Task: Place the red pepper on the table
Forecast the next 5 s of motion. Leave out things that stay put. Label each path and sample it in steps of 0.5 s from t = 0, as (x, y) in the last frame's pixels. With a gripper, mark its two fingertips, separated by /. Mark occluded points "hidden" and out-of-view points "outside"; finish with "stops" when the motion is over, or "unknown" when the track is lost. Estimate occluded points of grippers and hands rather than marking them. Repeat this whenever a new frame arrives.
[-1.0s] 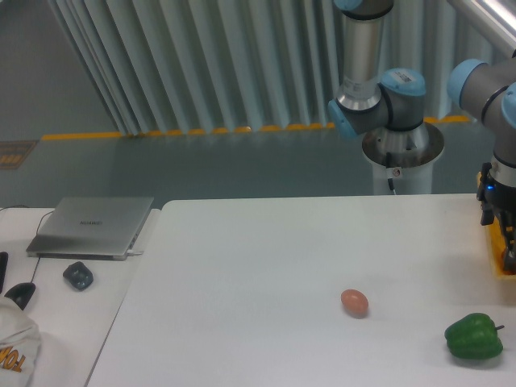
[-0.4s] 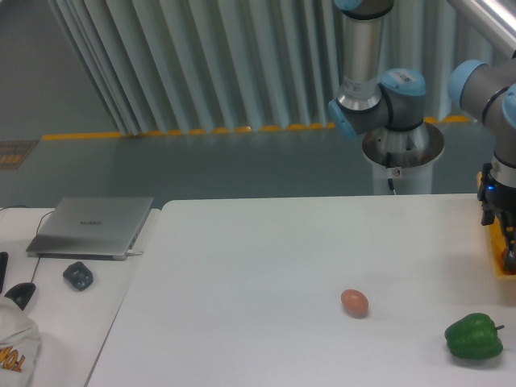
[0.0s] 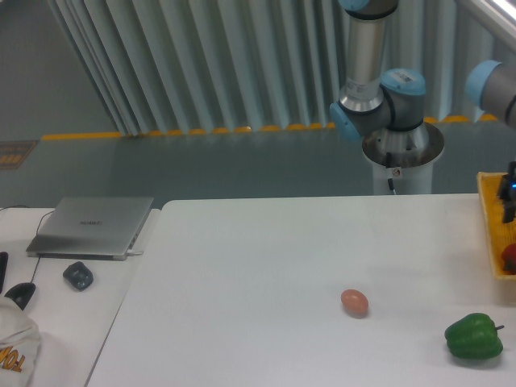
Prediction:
red pepper: (514, 259) (514, 259) (514, 259) (514, 259) (514, 259) (514, 259) (514, 259) (514, 258) (514, 252) (514, 243) (508, 243)
gripper: outside/(506, 223) outside outside outside/(514, 230) outside outside/(514, 235) outside/(514, 236) outside outside outside outside/(511, 227)

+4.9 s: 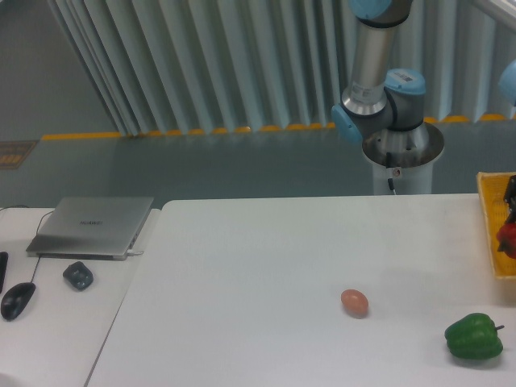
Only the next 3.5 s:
red pepper: (512, 240) (474, 264) (446, 286) (439, 294) (429, 302) (430, 297) (436, 294) (436, 293)
gripper: outside/(514, 227) (484, 263)/(466, 247) (458, 287)/(439, 273) (450, 296)/(432, 284) (448, 300)/(425, 283) (455, 302)/(420, 276) (465, 296)/(434, 266) (477, 289)/(453, 255)

